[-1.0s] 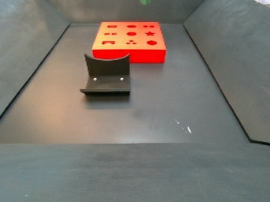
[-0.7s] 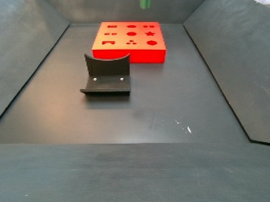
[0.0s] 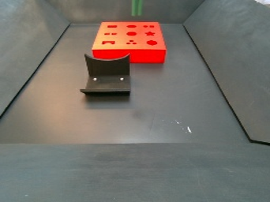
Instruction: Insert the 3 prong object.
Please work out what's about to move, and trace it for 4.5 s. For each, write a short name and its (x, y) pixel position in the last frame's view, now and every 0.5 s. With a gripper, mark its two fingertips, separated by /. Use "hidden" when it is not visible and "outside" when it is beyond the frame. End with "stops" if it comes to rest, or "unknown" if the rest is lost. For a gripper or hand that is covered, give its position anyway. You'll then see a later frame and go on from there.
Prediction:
green three-prong peg: (137, 8) (135, 10) (133, 12) (131, 14) (128, 18) (129, 19) (130, 20) (130, 22) (130, 25) (130, 27)
robot gripper: outside outside outside outside outside outside (125, 0)/(136, 5) (124, 4)/(135, 10) (125, 11)/(135, 18) (125, 14)/(135, 22)

